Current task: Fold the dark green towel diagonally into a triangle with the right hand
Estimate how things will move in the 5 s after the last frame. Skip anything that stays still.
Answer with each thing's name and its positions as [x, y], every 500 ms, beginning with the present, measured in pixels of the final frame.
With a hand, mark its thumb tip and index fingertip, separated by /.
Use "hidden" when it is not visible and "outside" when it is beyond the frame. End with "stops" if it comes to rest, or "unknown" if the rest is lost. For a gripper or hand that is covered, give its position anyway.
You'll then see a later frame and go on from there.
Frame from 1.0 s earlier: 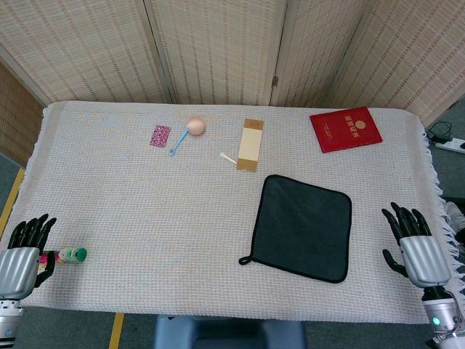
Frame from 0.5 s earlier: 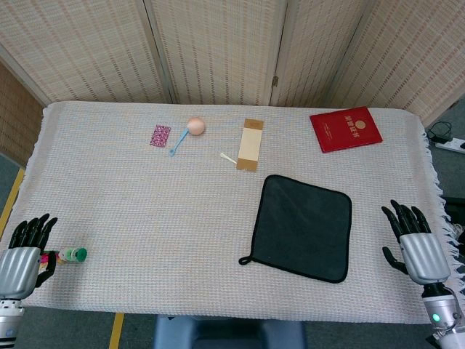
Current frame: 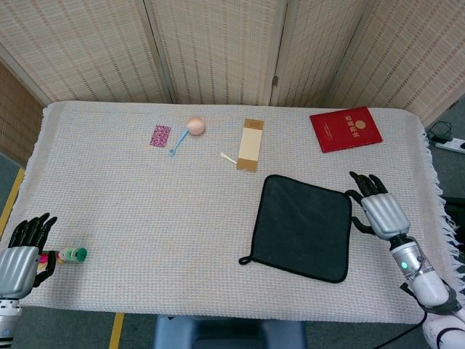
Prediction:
dark green towel with yellow underside: [303, 228] [303, 228] [303, 228] [303, 228] [303, 228] [303, 228] [303, 228] [303, 229] [304, 232] [308, 239] [311, 244]
left robot hand: [52, 252]/[57, 217] [46, 250]/[49, 215] [41, 247]/[43, 213] [37, 245]/[40, 211] [35, 243]/[39, 211] [34, 243]/[39, 210] [33, 243]/[41, 210] [35, 243]/[43, 211] [39, 245]/[48, 212] [43, 247]/[53, 214] [46, 248]/[56, 215]
right robot hand: [353, 218]/[346, 193] [320, 191]/[308, 176] [295, 184]/[287, 172] [280, 184]/[272, 173] [275, 185]/[268, 174] [274, 185]/[270, 176] [276, 184]/[273, 179] [281, 185]/[278, 180] [297, 203]/[295, 200] [324, 238]/[322, 234] [334, 263]/[332, 259]

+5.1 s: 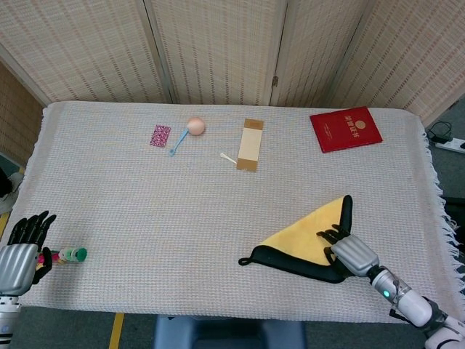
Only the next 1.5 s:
right robot hand: [334, 267]/[331, 262] [340, 278]/[338, 274] [341, 279]/[339, 276] [347, 277]/[331, 255]

